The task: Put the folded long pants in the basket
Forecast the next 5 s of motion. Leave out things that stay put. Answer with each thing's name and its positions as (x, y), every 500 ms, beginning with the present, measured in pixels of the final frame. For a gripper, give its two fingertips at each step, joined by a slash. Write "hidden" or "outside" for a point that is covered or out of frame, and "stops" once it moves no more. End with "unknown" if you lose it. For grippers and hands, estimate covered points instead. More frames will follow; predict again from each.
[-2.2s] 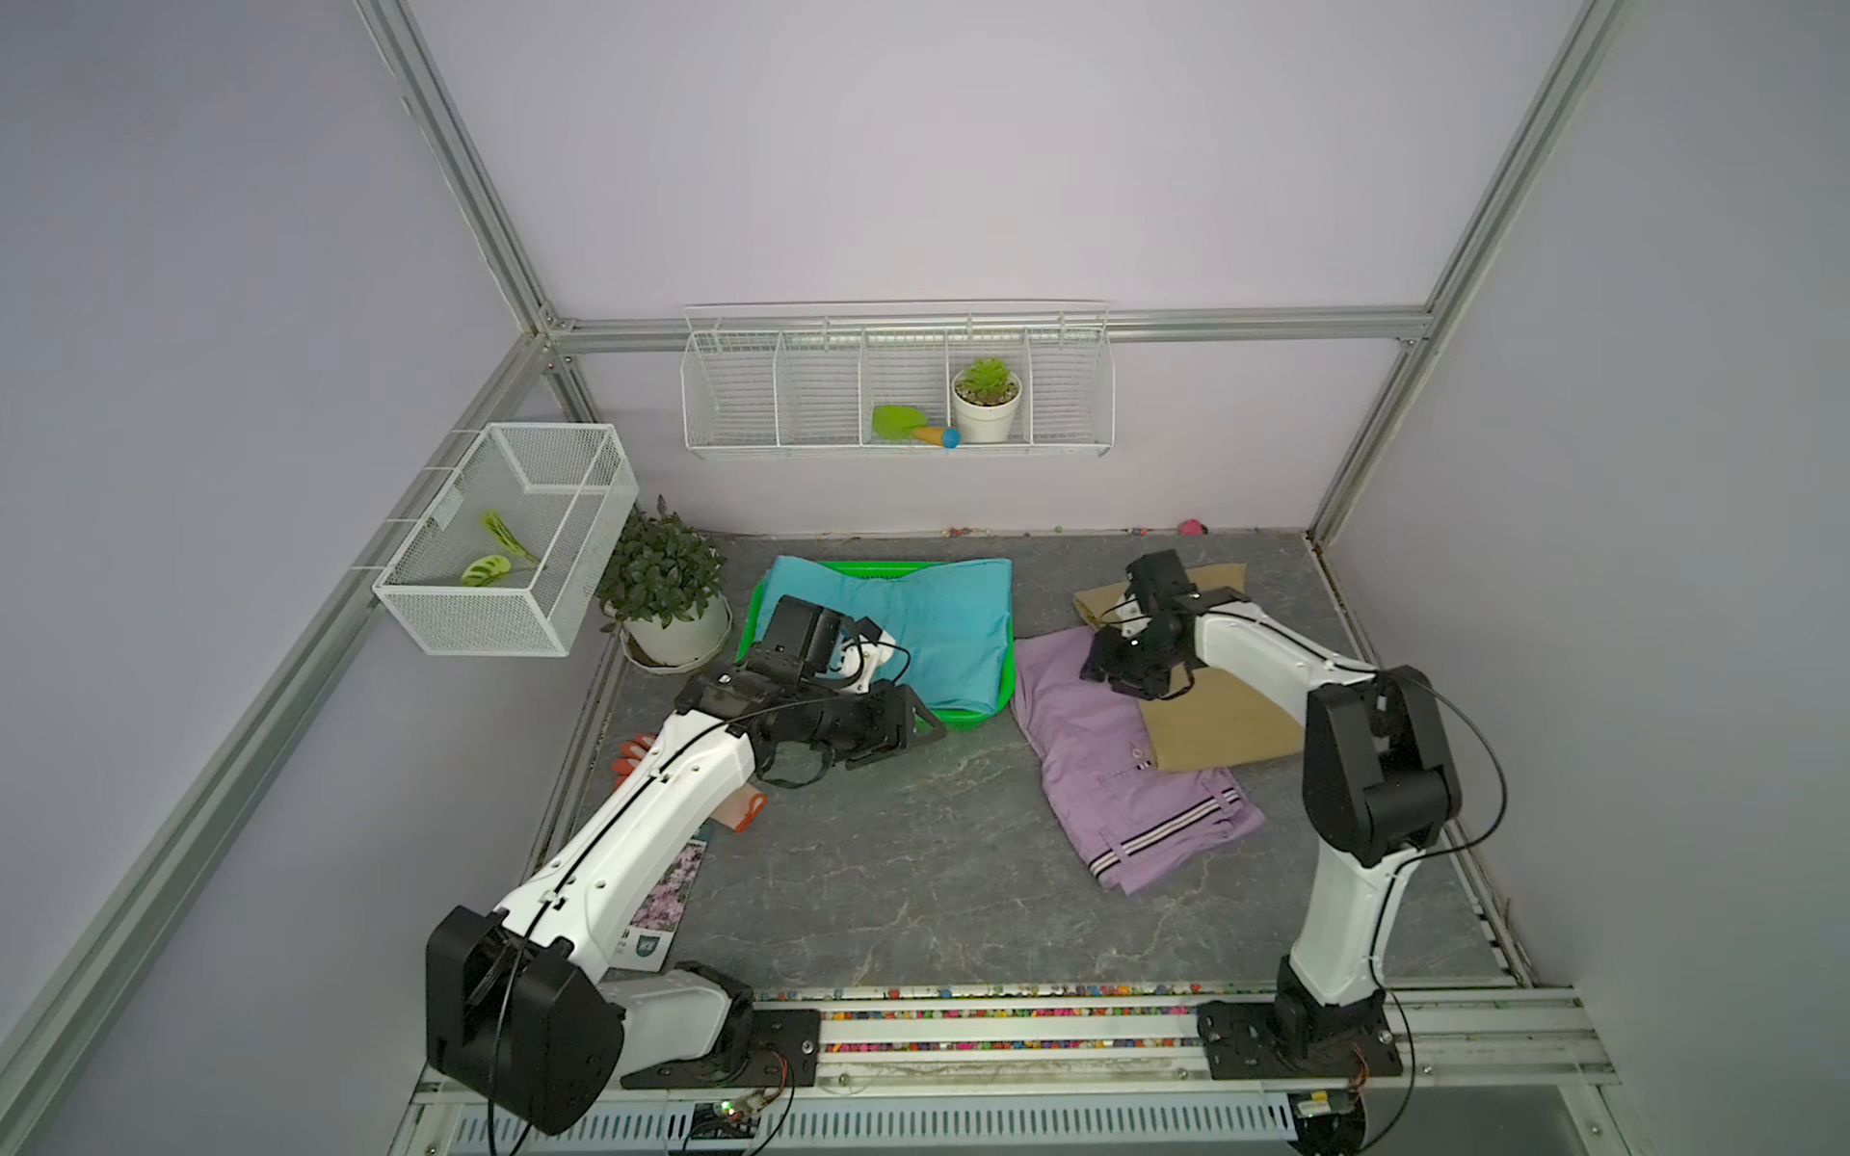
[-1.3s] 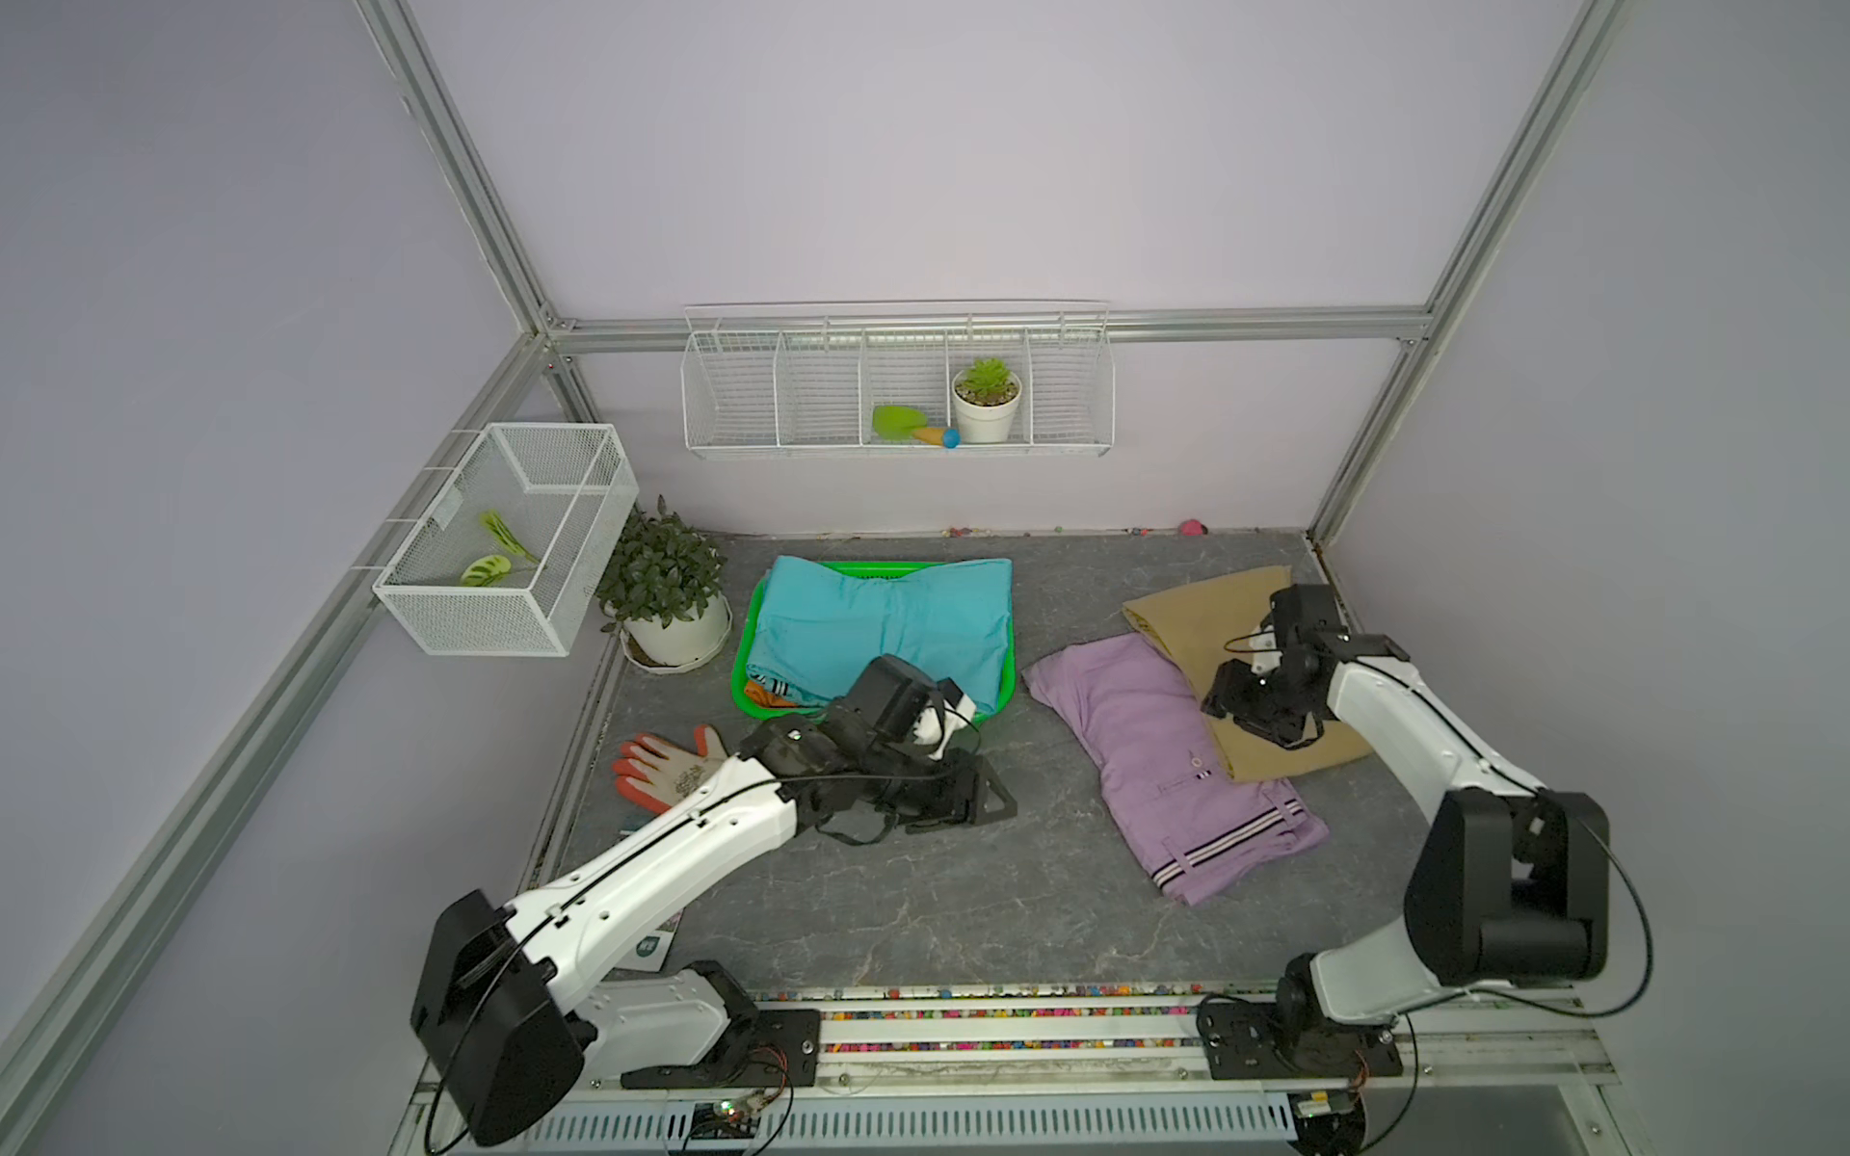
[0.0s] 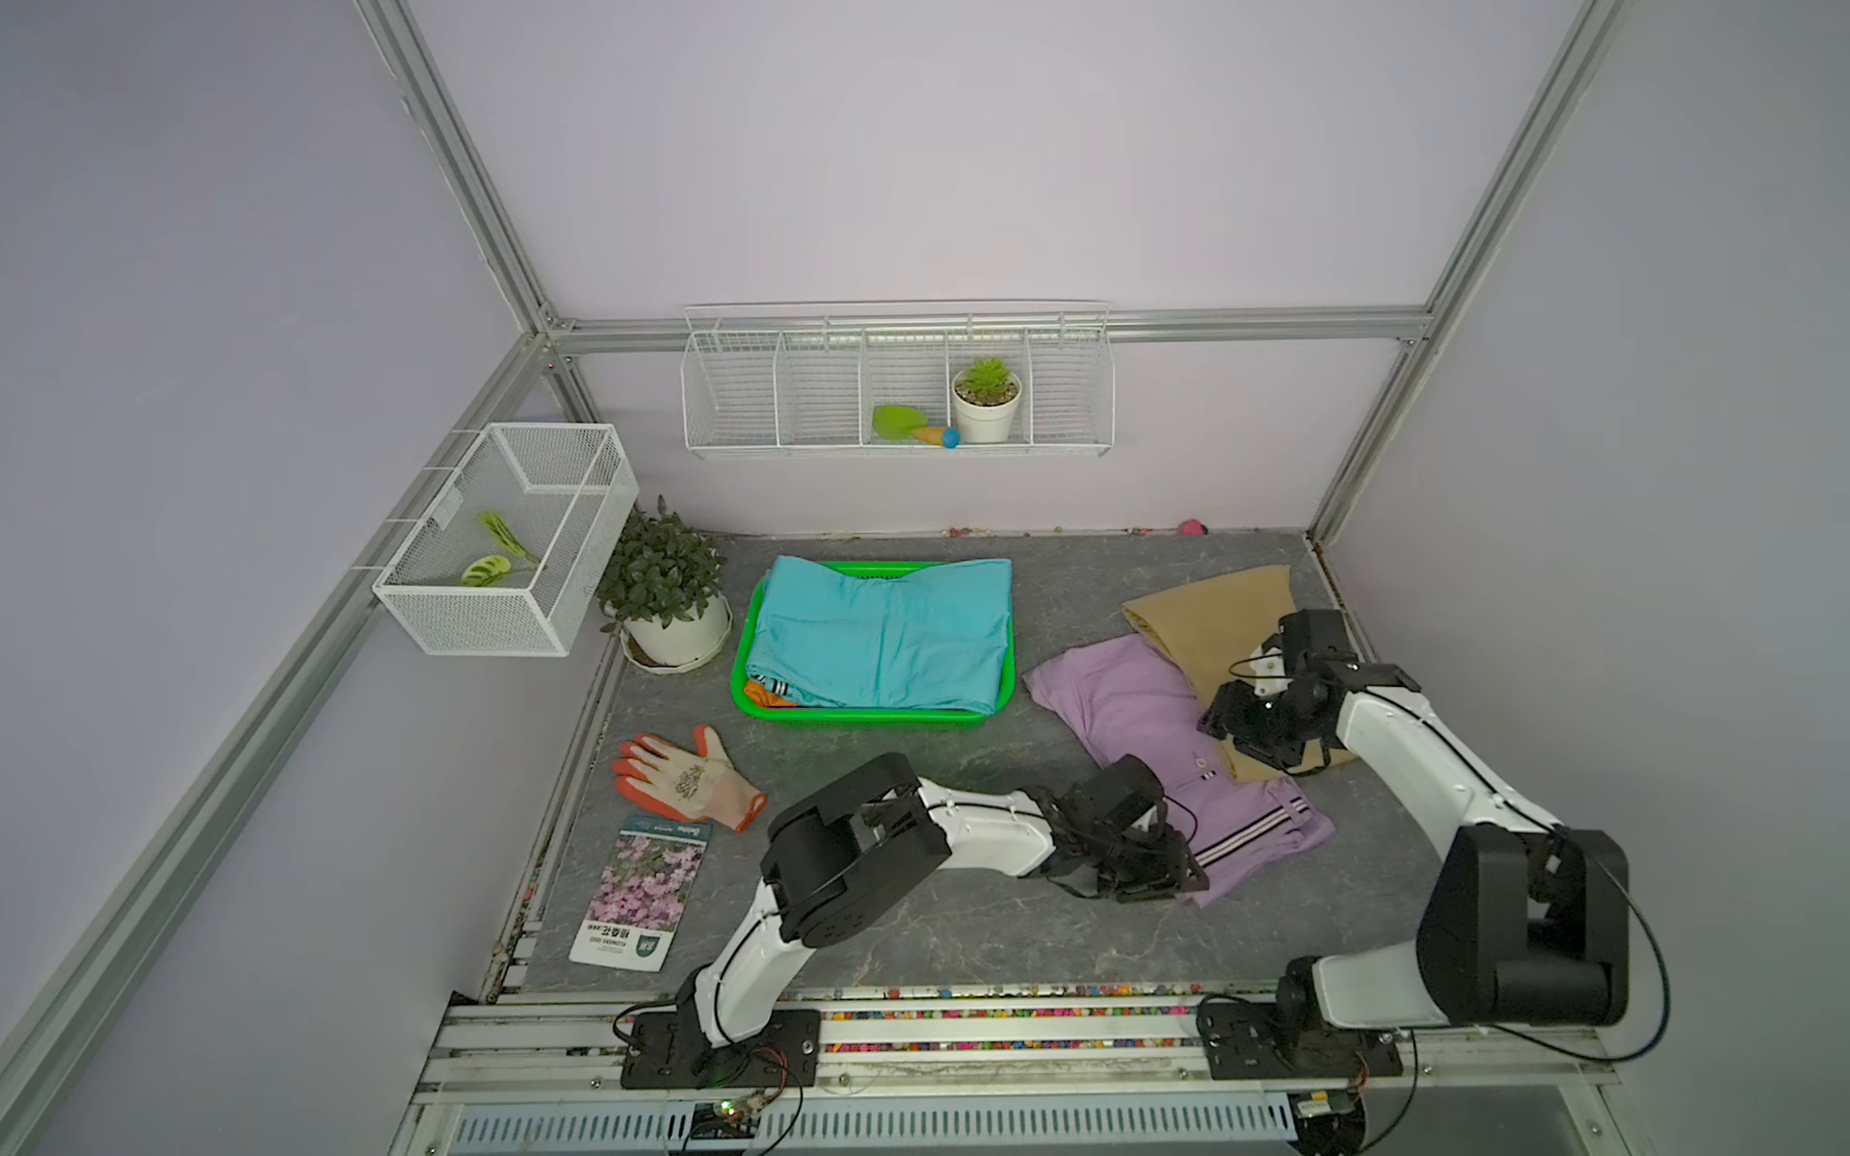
purple folded pants: (1174, 763) (1179, 763) (1130, 759) (1107, 757) (1108, 758) (1113, 763) (1113, 763) (1113, 763) (1113, 763) (1111, 762) (1087, 749)
tan folded pants: (1249, 670) (1249, 668) (1228, 696) (1217, 711) (1230, 697) (1257, 679) stops
robot's left gripper: (1175, 895)/(1208, 889) (1186, 890)/(1189, 890) (1063, 862)/(1066, 861) (1029, 865)/(1033, 865) (1030, 866)/(1033, 866) (1027, 870)/(1035, 870) (1007, 860)/(1052, 860) (1043, 919)/(1108, 908) (1055, 916)/(1111, 894) (1057, 894)/(1100, 877) (1024, 858)/(1026, 856)
robot's right gripper: (1200, 727)/(1236, 746) (1198, 731)/(1234, 749) (1173, 743)/(1209, 758) (1215, 756)/(1261, 771) (1258, 726)/(1296, 739) (1309, 670)/(1347, 690) (1097, 639)/(1126, 644) (1088, 687)/(1116, 690) stops

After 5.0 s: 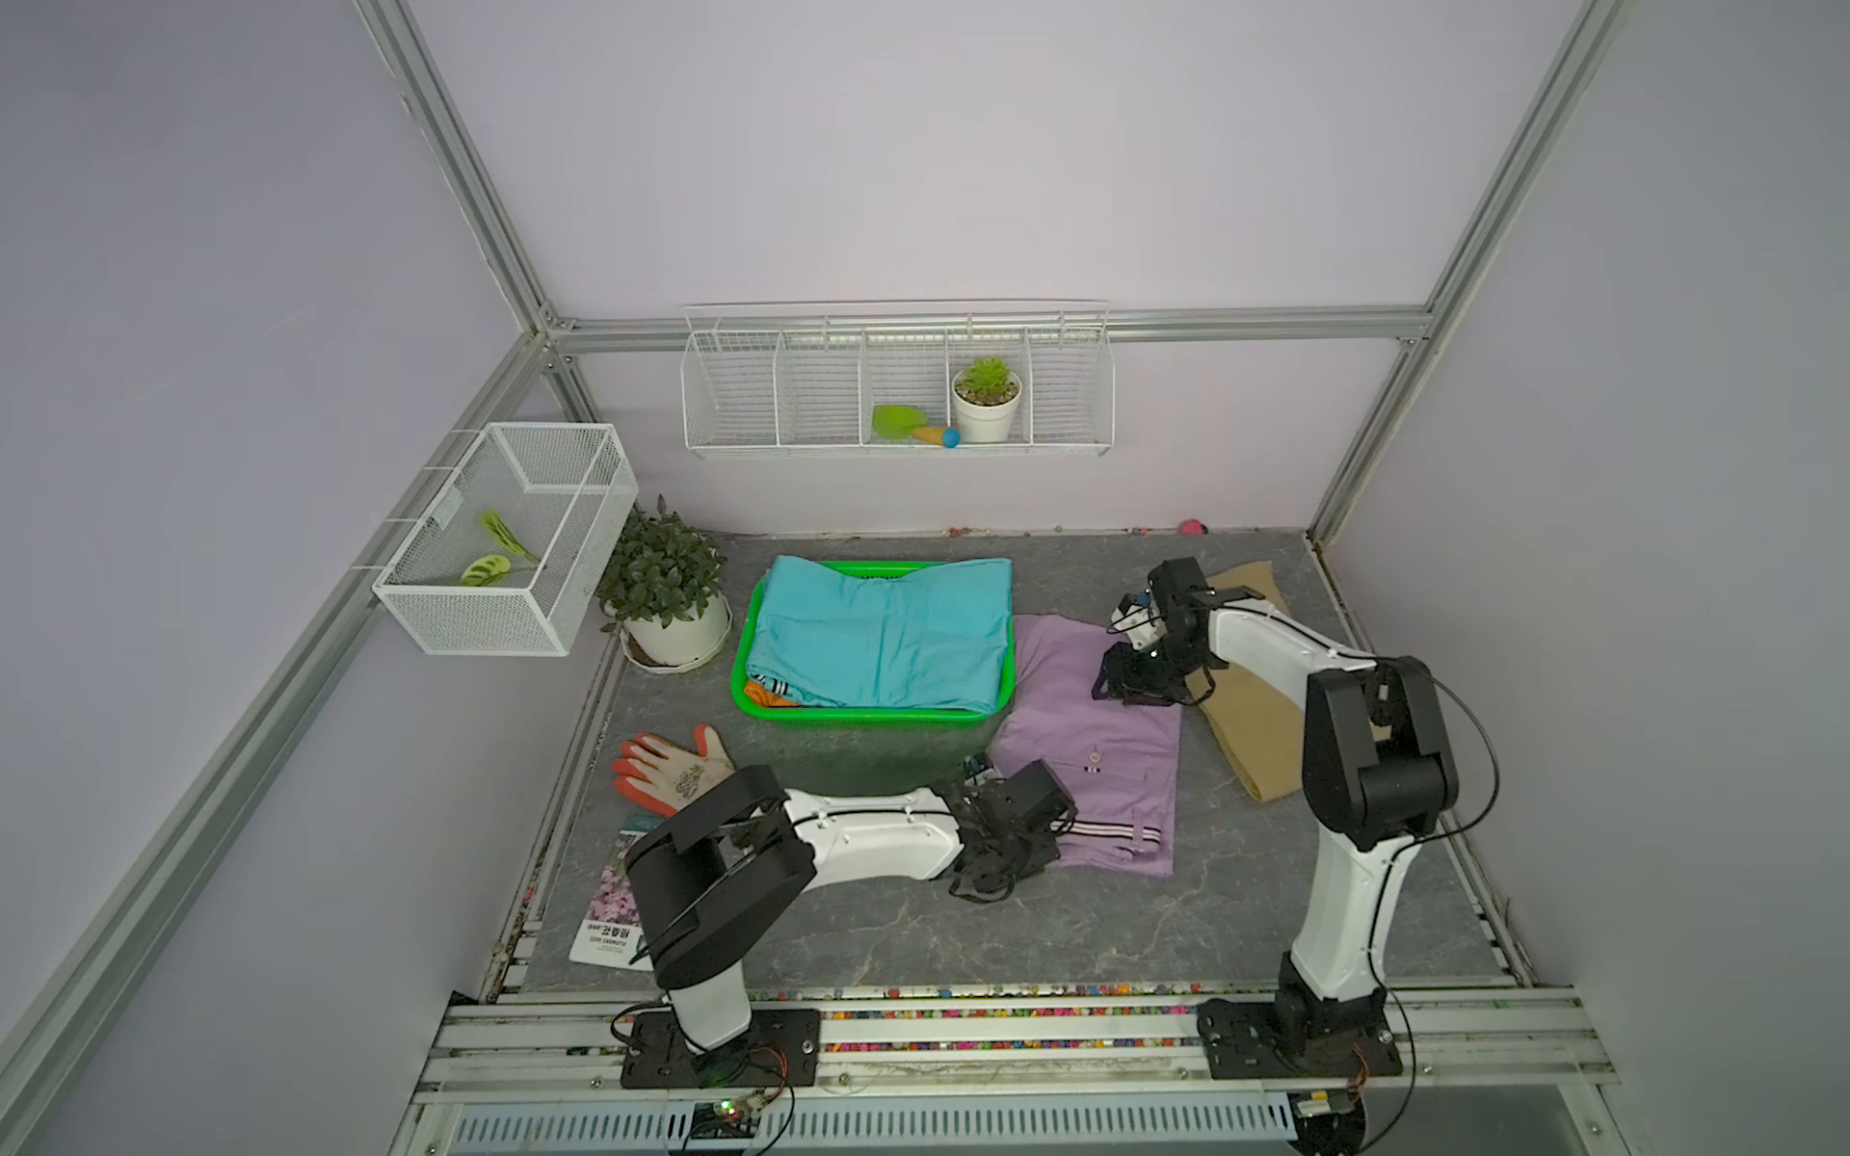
purple folded pants: (1090, 746) (1041, 801) (1004, 818) (997, 819) (1006, 819) (1030, 815) (1035, 815) (1019, 813) (968, 689) (897, 628) (867, 624)
robot's left gripper: (1028, 859)/(1031, 858) (906, 873)/(909, 872) (854, 871)/(856, 870) (846, 868)/(850, 866) (840, 883)/(892, 851) (882, 886)/(920, 849) (908, 860)/(910, 858) (890, 831)/(894, 828) (843, 697)/(847, 694) (762, 610)/(766, 608) (751, 625)/(754, 623)
robot's right gripper: (1093, 696)/(1122, 701) (1074, 708)/(1104, 710) (1084, 724)/(1118, 728) (1077, 751)/(1099, 756) (1124, 765)/(1126, 766) (1139, 770)/(1142, 770) (1141, 773)/(1144, 774) (1135, 793)/(1138, 793) (1137, 687)/(1139, 688) (1020, 605)/(1022, 606) (991, 624)/(994, 626)

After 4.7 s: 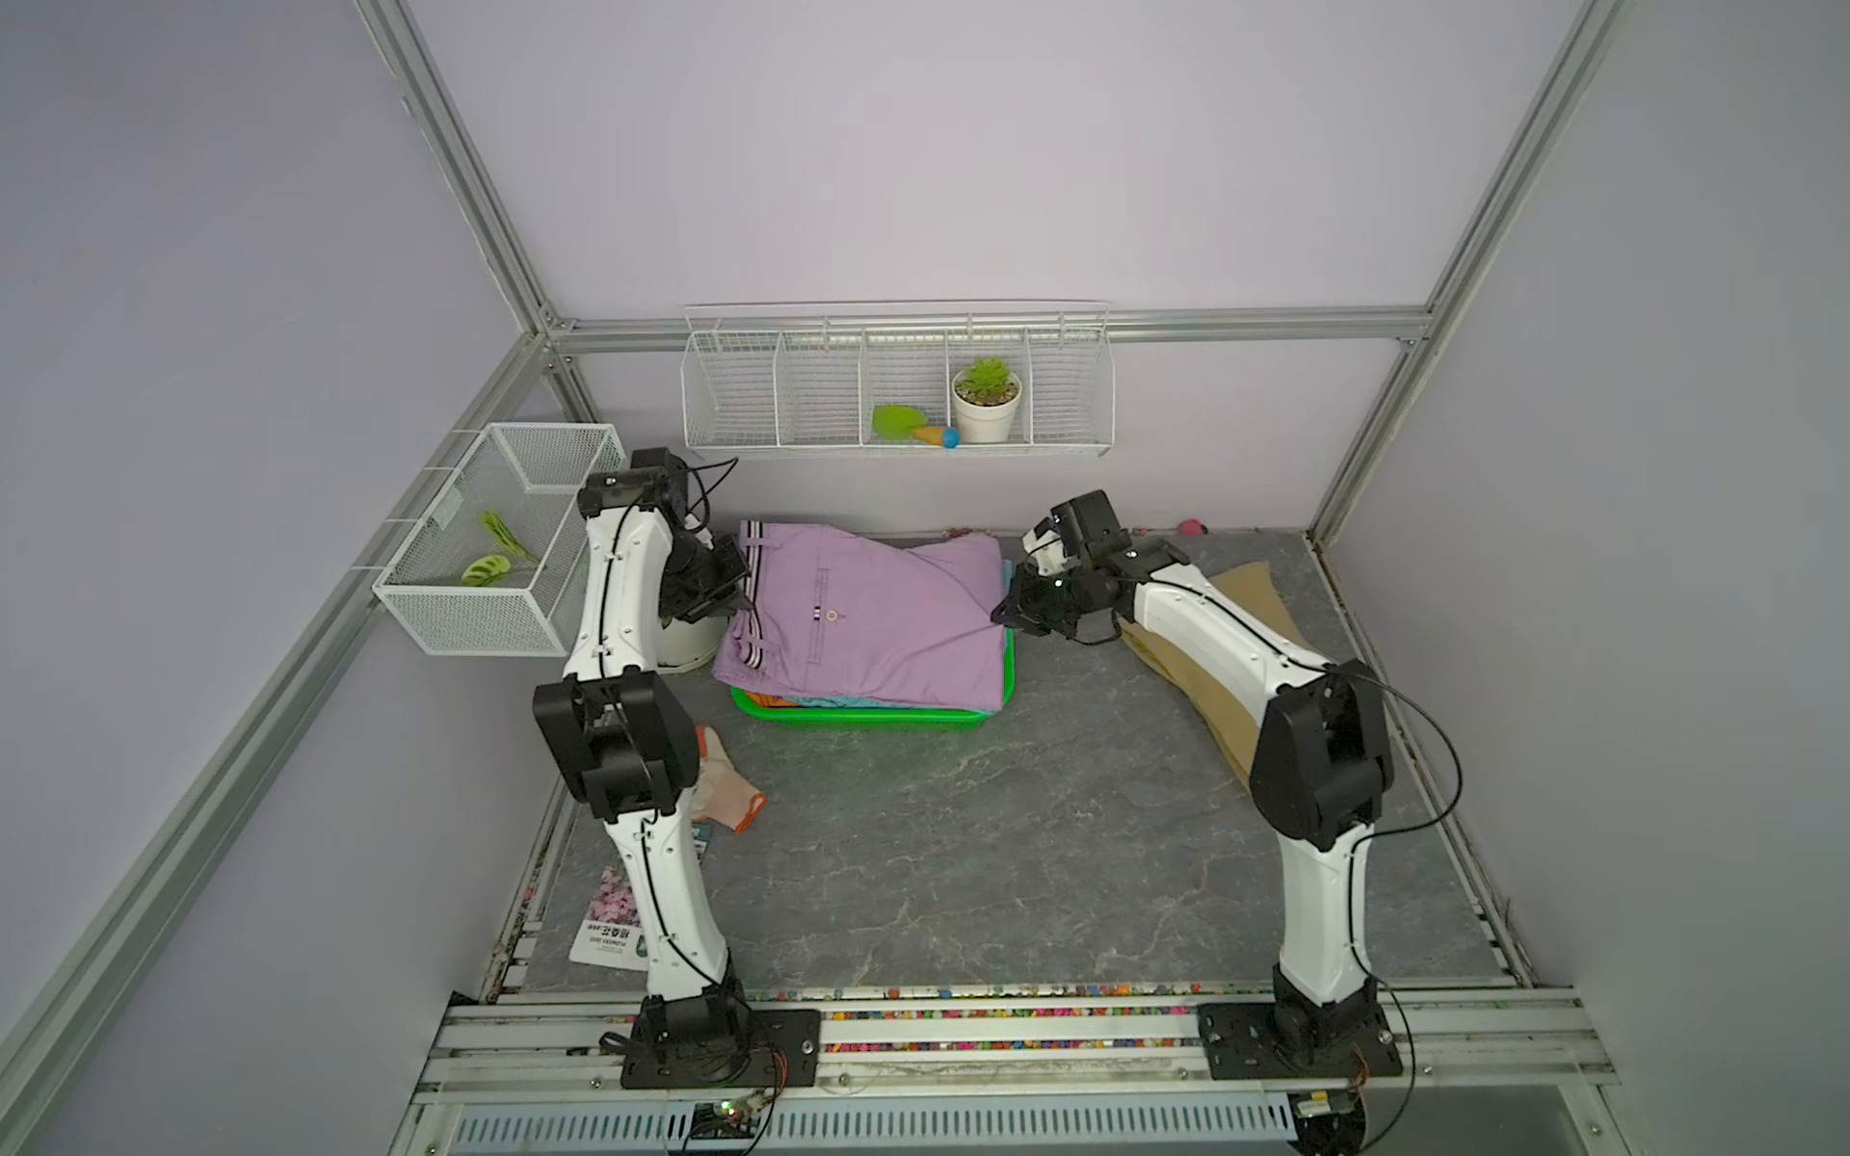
tan folded pants: (1257, 679) (1257, 679) (1257, 679) (1257, 679) (1255, 679) (1219, 687) (1148, 707) (1129, 731) (1111, 760) (1110, 763) (1092, 783)
robot's left gripper: (747, 609)/(750, 607) (753, 633)/(757, 630) (761, 636)/(764, 634) (722, 618)/(756, 591) (849, 689)/(896, 674) (924, 775)/(970, 767) (933, 783)/(980, 775) (921, 838)/(970, 823) (931, 835)/(979, 816) (938, 845)/(986, 824) (944, 846)/(988, 825)
robot's right gripper: (995, 617)/(998, 618) (993, 629)/(995, 630) (1001, 624)/(1004, 626) (1030, 617)/(1058, 628) (1249, 686)/(1280, 705) (1193, 729)/(1220, 743) (1137, 682)/(1164, 693) (1074, 778)/(1100, 782) (1183, 695)/(1219, 713) (1184, 693)/(1217, 711) (1149, 748)/(1182, 762)

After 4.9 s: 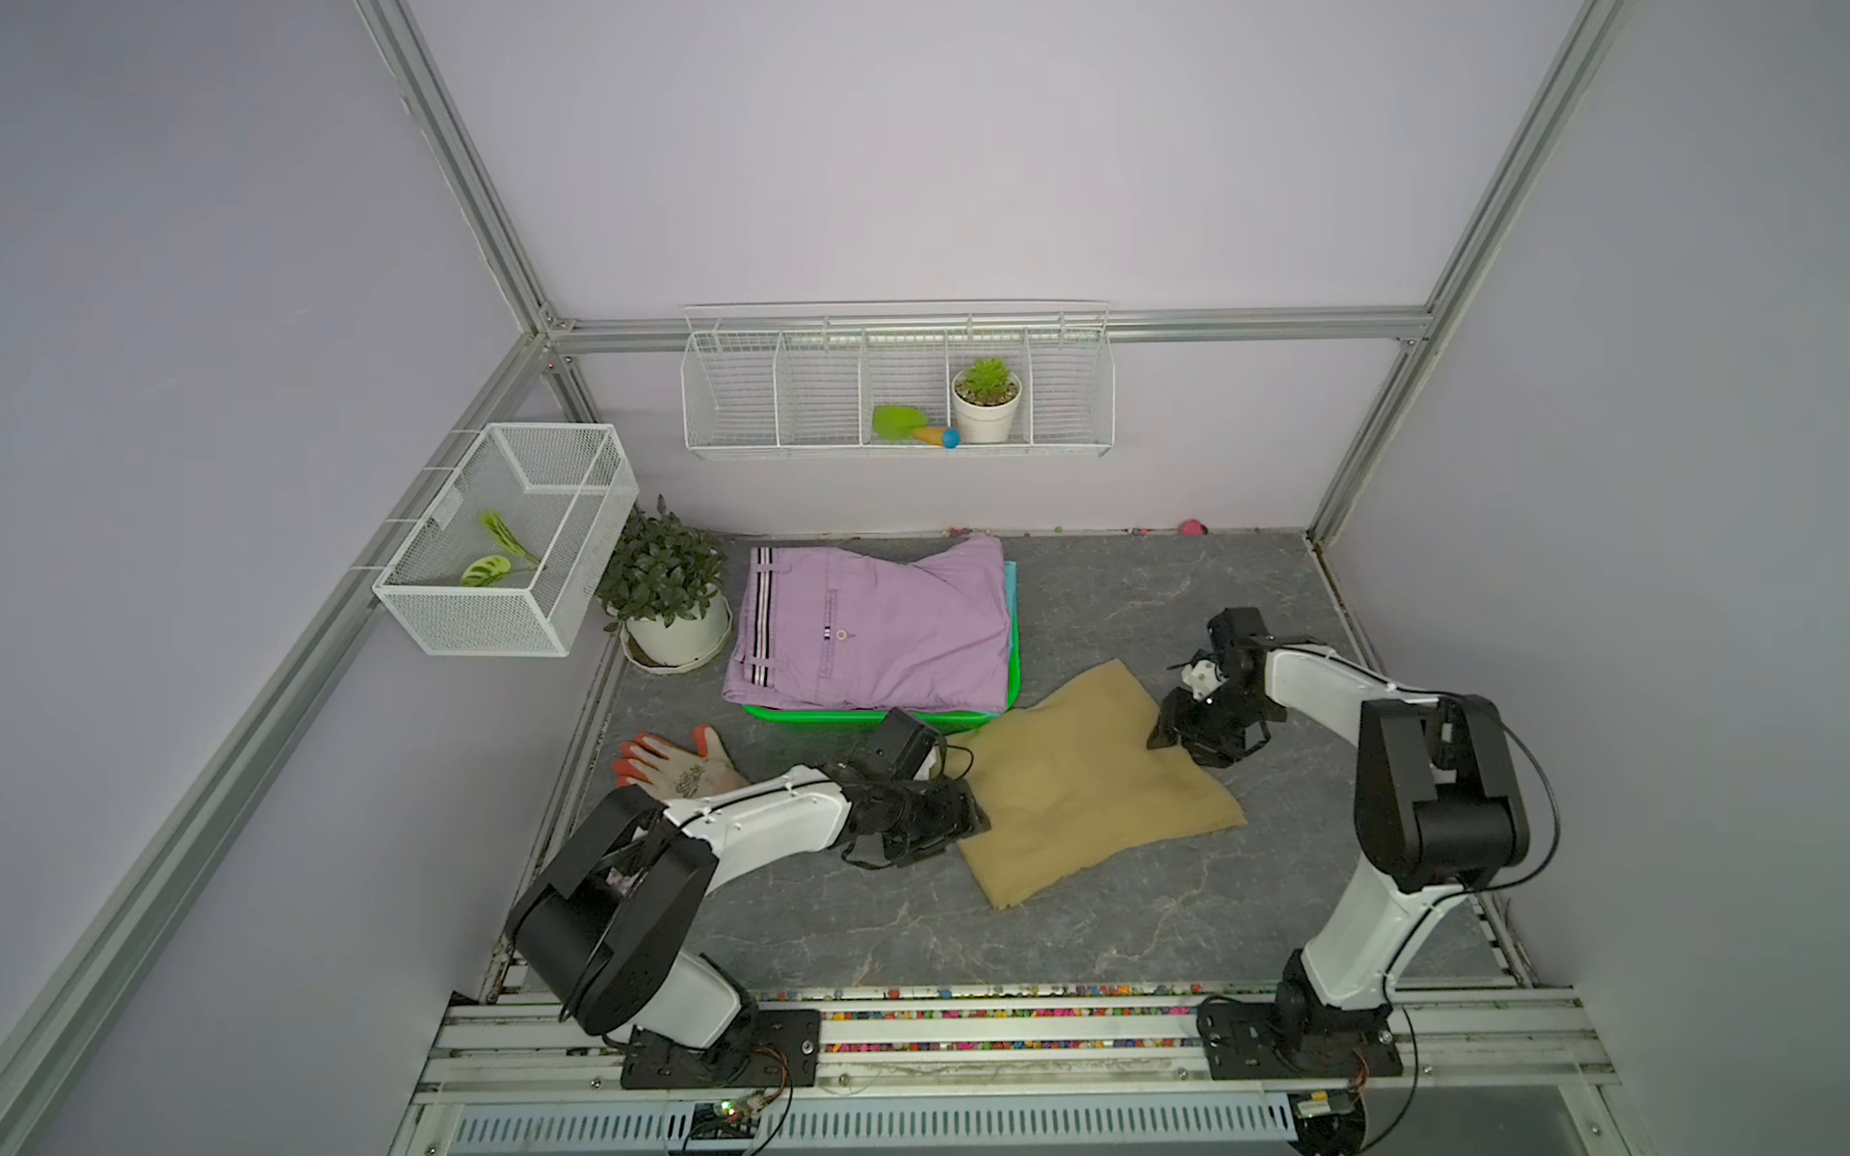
tan folded pants: (1093, 783) (1090, 783) (1035, 809) (1000, 823) (995, 825) (1021, 828) (1052, 839) (1085, 829) (1124, 812) (1176, 809) (1200, 799)
robot's left gripper: (943, 848)/(987, 827) (961, 834)/(963, 833) (877, 861)/(879, 860) (860, 866)/(863, 865) (859, 848)/(862, 847) (875, 799)/(878, 799) (882, 880)/(920, 863) (898, 831)/(942, 816) stops
robot's right gripper: (1150, 747)/(1183, 761) (1149, 749)/(1182, 763) (1128, 771)/(1165, 786) (1049, 794)/(1068, 800) (1062, 800)/(1067, 801) (1107, 779)/(1112, 780) (1142, 810)/(1149, 812) (1182, 795)/(1198, 802) (1119, 748)/(1142, 754) (1070, 855)/(1087, 854) (1225, 751)/(1252, 759)

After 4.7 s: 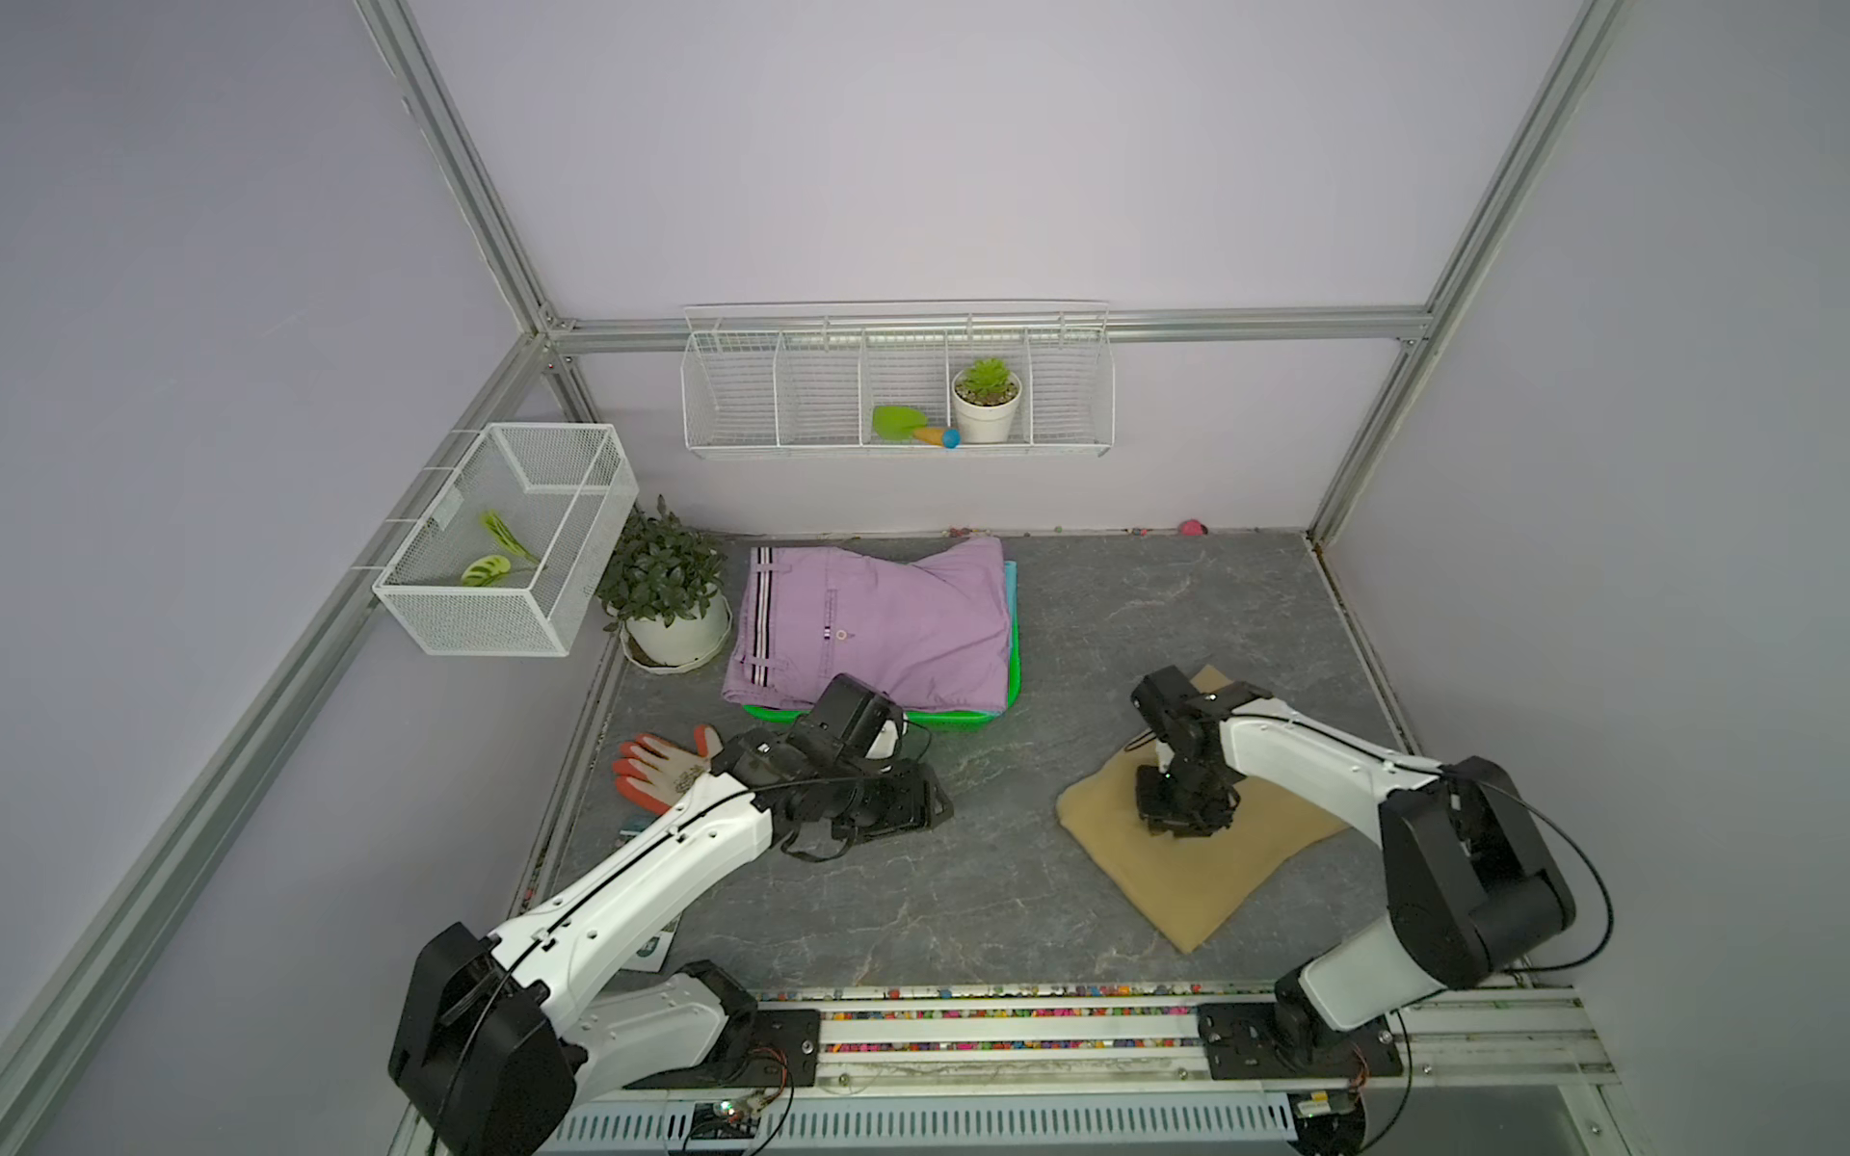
tan folded pants: (1211, 806) (1193, 794) (1175, 781) (1156, 769) (1180, 748) (1204, 728) (1185, 745) (1137, 787) (1090, 827) stops
robot's left gripper: (906, 822)/(951, 811) (902, 826)/(948, 815) (902, 827)/(948, 816) (906, 825)/(952, 814) (907, 823)/(953, 814) (909, 824)/(955, 814) (912, 821)/(958, 810) (941, 853)/(989, 834) (957, 866)/(996, 843) (980, 855)/(994, 847) (959, 841)/(962, 839)
robot's right gripper: (1154, 831)/(1176, 833) (1235, 703)/(1258, 712) (1114, 676)/(1135, 677) (1134, 770)/(1156, 772) (1243, 805)/(1274, 809) (1168, 665)/(1194, 668) (1083, 798)/(1104, 796) (1089, 811)/(1111, 809) (1024, 854)/(1041, 853) (1102, 781)/(1120, 786) (1144, 778)/(1168, 787)

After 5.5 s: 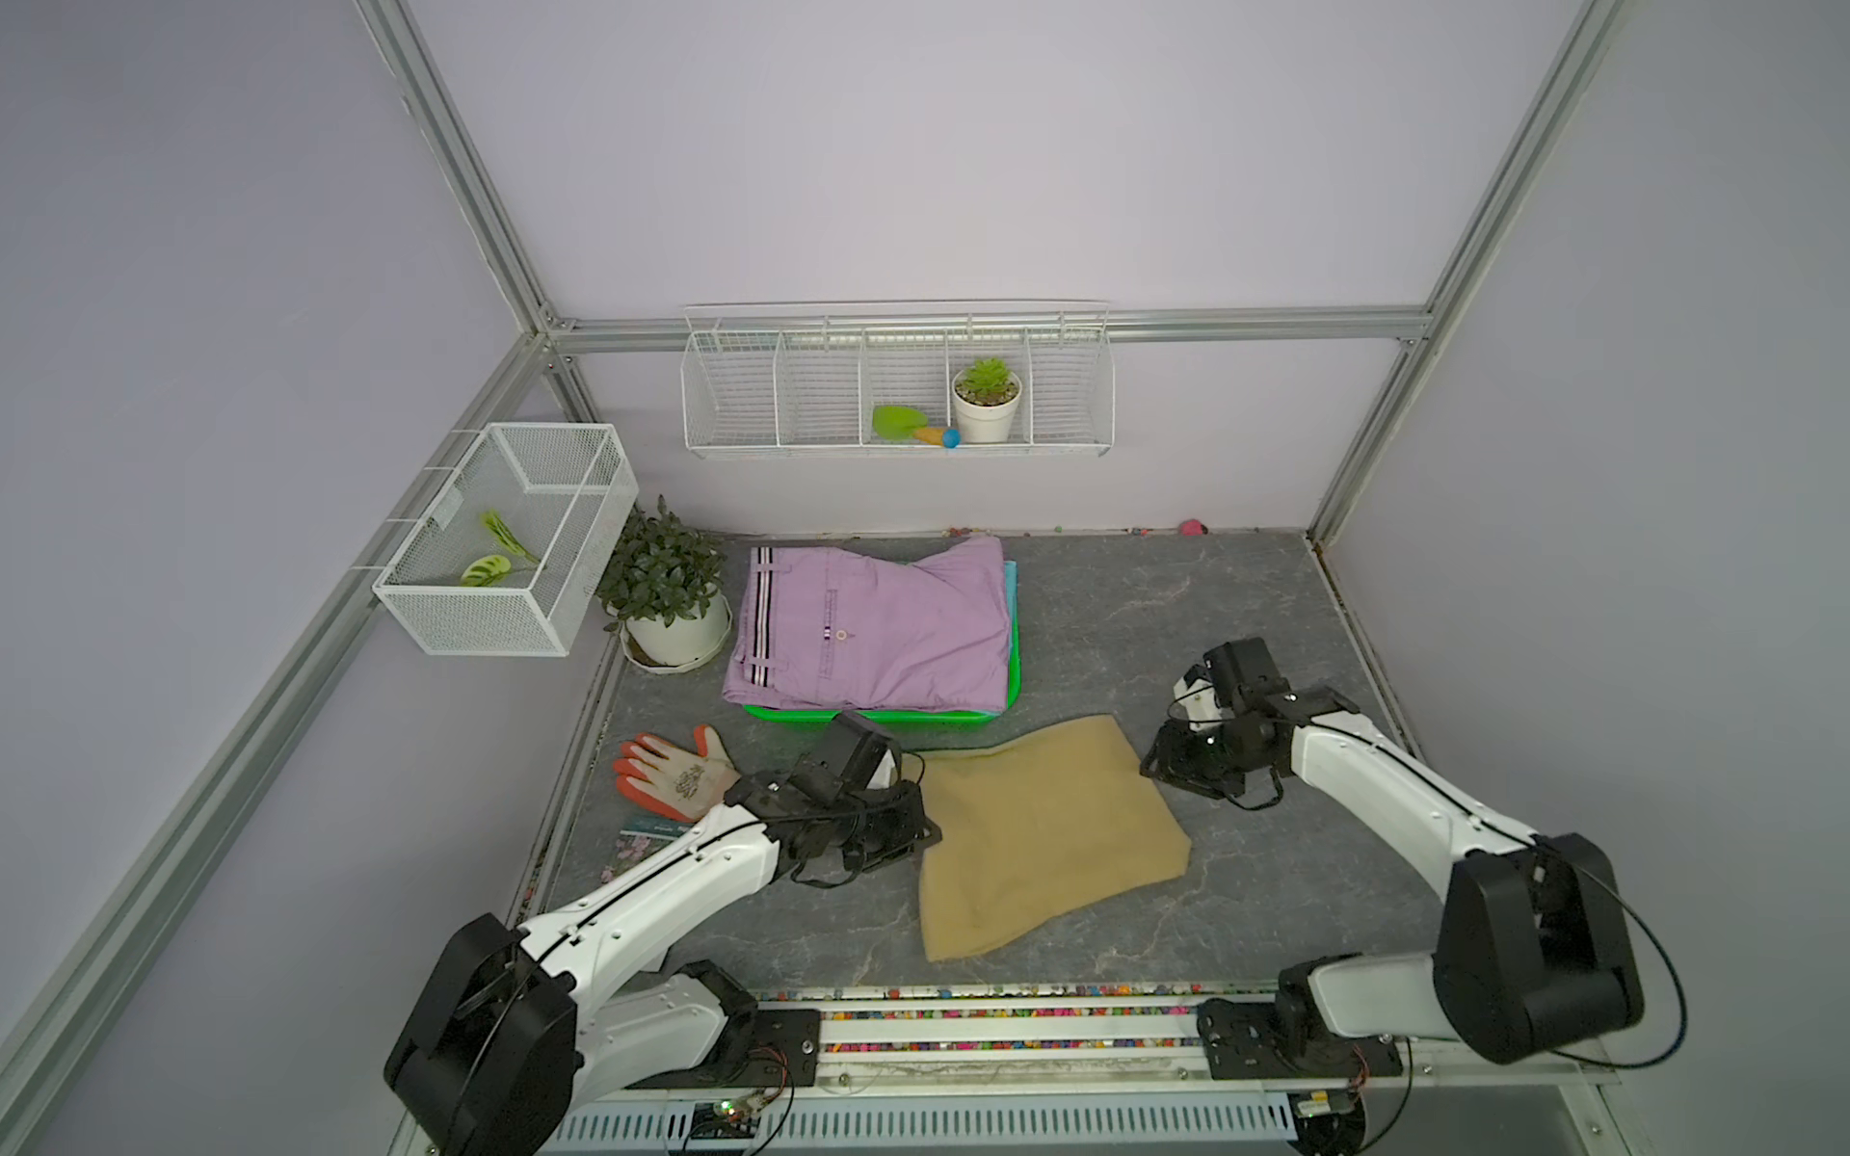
tan folded pants: (1046, 832) (1046, 827) (1049, 821) (1041, 818) (1041, 818) (1067, 799) (1093, 780) (1041, 714) (973, 626) (937, 547) (926, 513)
robot's left gripper: (933, 839)/(936, 837) (944, 822)/(947, 820) (954, 801)/(957, 799) (956, 794)/(960, 792) (957, 795)/(960, 793) (940, 772)/(983, 742) (924, 748)/(963, 730) (931, 785)/(967, 763) (925, 808)/(935, 758) (915, 742)/(891, 689) (912, 679)/(876, 630)
robot's right gripper: (1141, 772)/(1167, 780) (1034, 843)/(1066, 818) (973, 963)/(992, 869) (936, 956)/(963, 874) (943, 891)/(960, 867) (1008, 829)/(1018, 820) (1094, 737)/(1105, 731) (1036, 617)/(1047, 613) (946, 510)/(957, 507) (919, 411)/(931, 409) (922, 385)/(933, 385)

